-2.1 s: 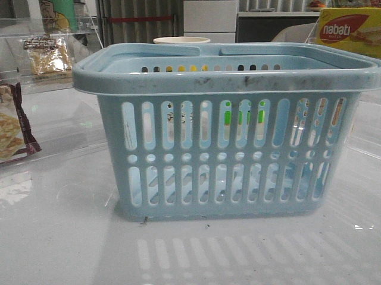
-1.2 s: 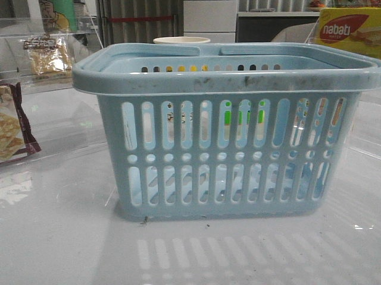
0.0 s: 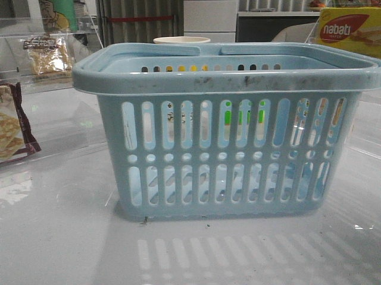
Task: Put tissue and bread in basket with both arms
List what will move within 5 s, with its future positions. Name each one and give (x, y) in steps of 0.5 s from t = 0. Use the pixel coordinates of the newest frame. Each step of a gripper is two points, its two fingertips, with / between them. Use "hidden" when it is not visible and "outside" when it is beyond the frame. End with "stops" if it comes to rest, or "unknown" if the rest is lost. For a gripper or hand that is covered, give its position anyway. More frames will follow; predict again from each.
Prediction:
black tissue pack: hidden hidden hidden hidden hidden hidden hidden (297, 9) (250, 82) (275, 179) (277, 186)
robot's right gripper: outside outside outside outside outside outside outside outside (266, 77)/(288, 78) (301, 21)/(335, 25) outside

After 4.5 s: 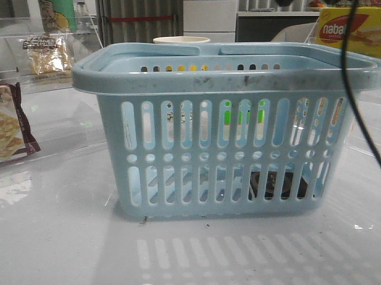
bread in clear wrapper: (48, 56) (48, 56) (48, 56) (48, 56) (48, 56) (52, 55) (56, 51) (52, 46) hidden hidden (191, 43)
robot's left gripper: outside outside outside (3, 17)/(38, 18) (25, 38)/(56, 41) (37, 57)/(66, 61) (45, 57)/(57, 59) (45, 55)/(51, 56) outside outside (170, 13)/(177, 15)
robot's right gripper: (310, 18)/(343, 22) outside outside stops

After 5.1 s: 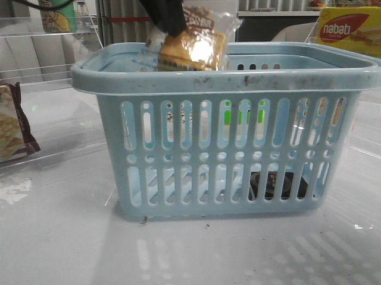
bread in clear wrapper: (191, 43) (193, 105) (190, 143) (185, 148) stops
robot's left gripper: (178, 33)/(184, 35) (186, 94)/(192, 96) (188, 91)/(207, 97) outside outside outside outside outside outside stops

